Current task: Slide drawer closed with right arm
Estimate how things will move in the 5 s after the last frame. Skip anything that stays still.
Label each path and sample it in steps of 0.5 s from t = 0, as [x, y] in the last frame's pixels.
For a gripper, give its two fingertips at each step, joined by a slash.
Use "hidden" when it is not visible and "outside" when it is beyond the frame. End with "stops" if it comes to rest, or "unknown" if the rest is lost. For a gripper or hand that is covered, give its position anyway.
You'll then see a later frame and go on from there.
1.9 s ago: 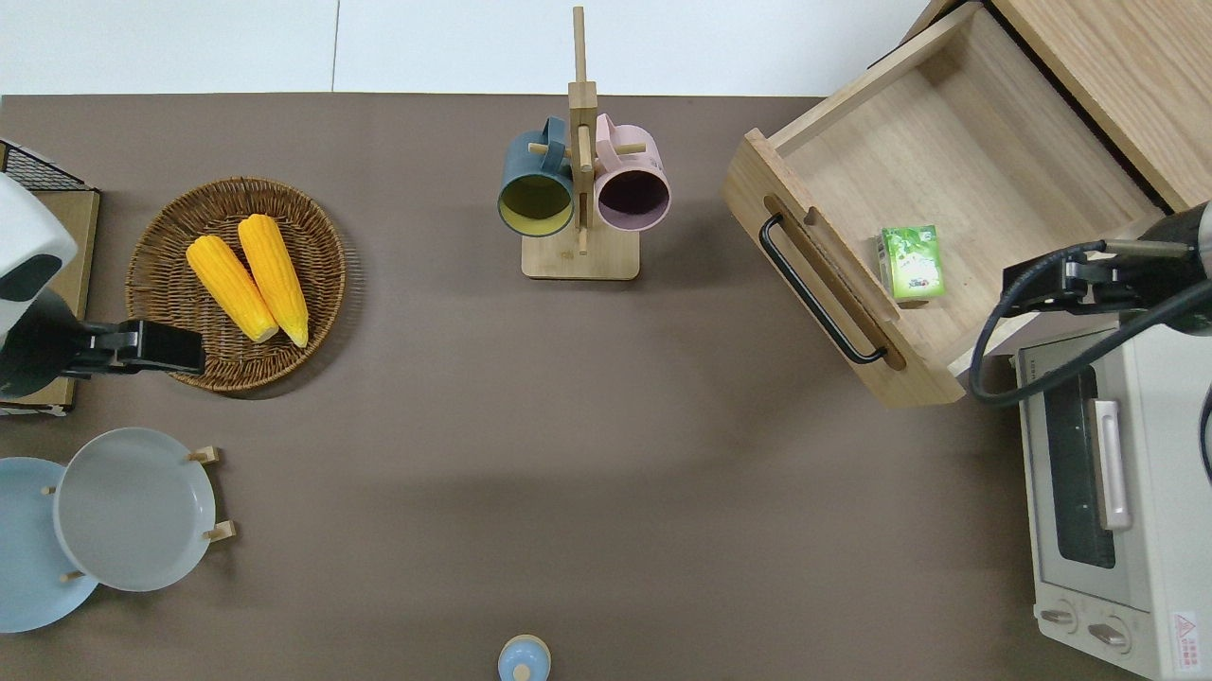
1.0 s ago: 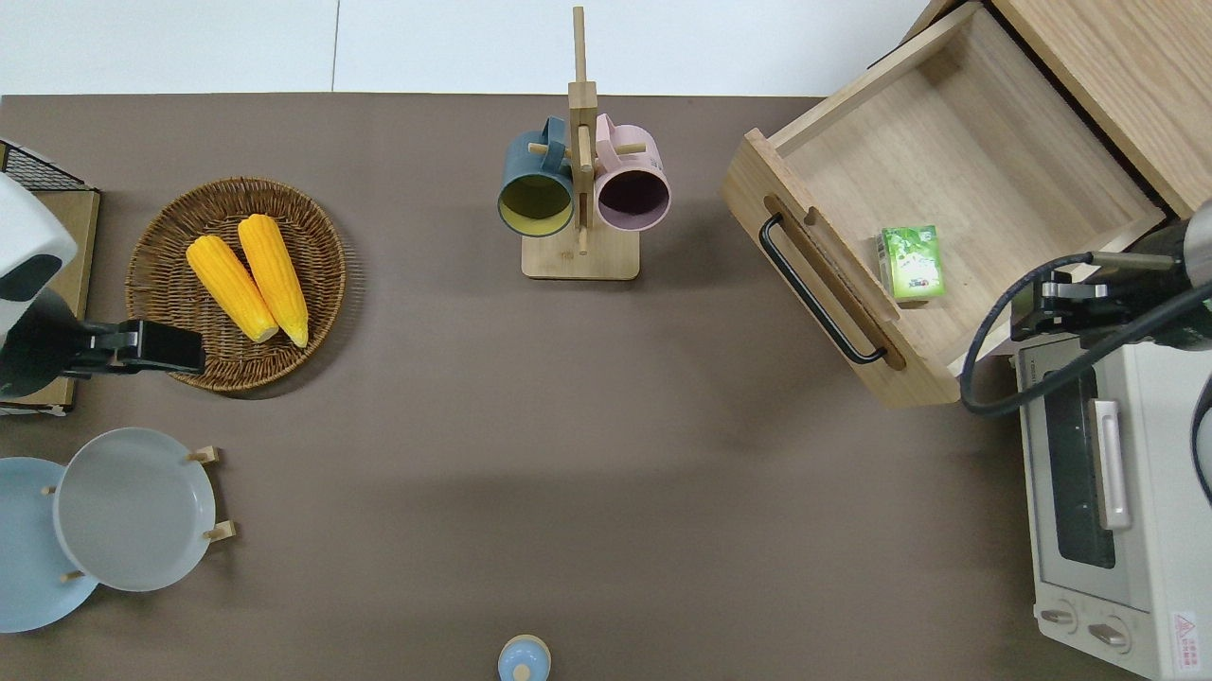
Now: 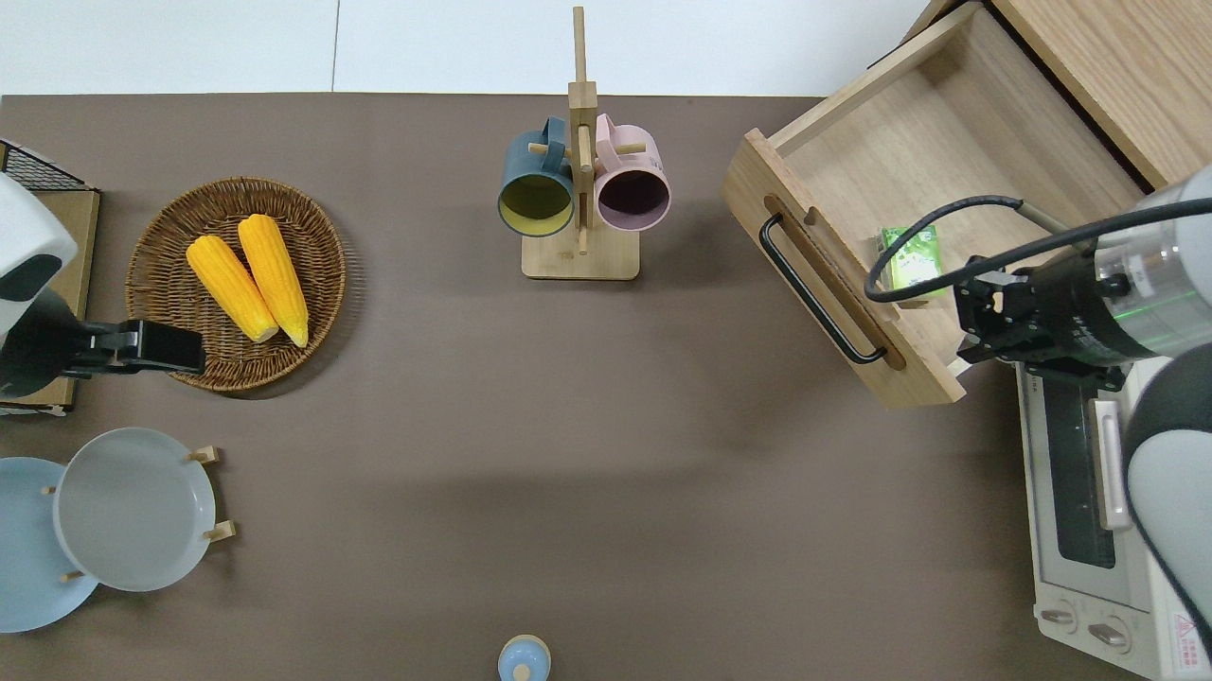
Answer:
robot's right gripper: [969, 349]/[968, 349] [887, 345]/[886, 344] [813, 345]/[813, 345] [790, 345]/[790, 344] [761, 366]/[761, 365] [742, 378]/[741, 377] [755, 370]/[754, 370] [754, 361]/[754, 361] [763, 345]/[763, 345] [777, 333]/[777, 333] [782, 325]/[781, 324]

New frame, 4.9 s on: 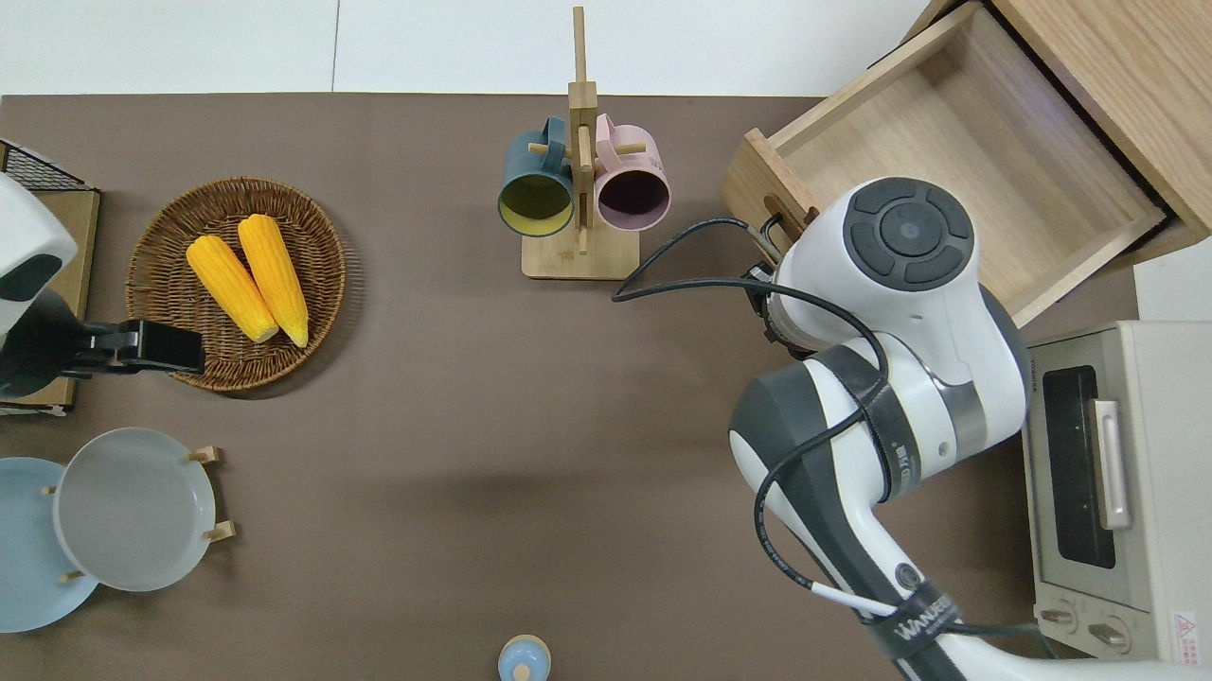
wooden drawer with black handle: [939, 208] [962, 192] [991, 172] [1021, 152] [1055, 130] [1089, 107] [1113, 90] [1132, 76] stops
robot's right gripper: [779, 328]/[779, 328] [796, 310]/[796, 310] [835, 277]/[834, 277] [879, 253]/[879, 253] [916, 228]/[915, 227] [945, 205]/[945, 204] [974, 186]/[973, 186] [982, 177]/[982, 177] stops

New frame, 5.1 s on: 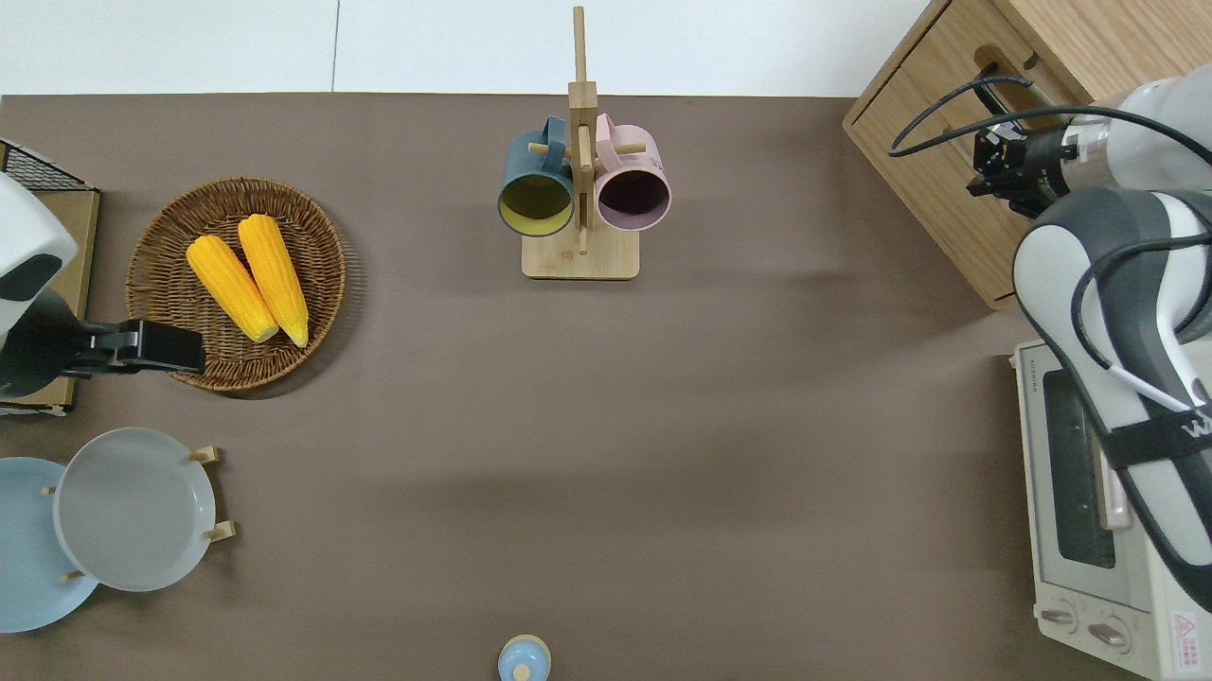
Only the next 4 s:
robot's right gripper: [981, 186]/[978, 184] [992, 243]/[943, 210] [1017, 286]/[936, 253] [1038, 333]/[946, 311] [1092, 377]/[990, 359] [1117, 398]/[1010, 383] [1130, 397]/[1023, 385] [1138, 396]/[1028, 385] [1141, 390]/[1030, 379]

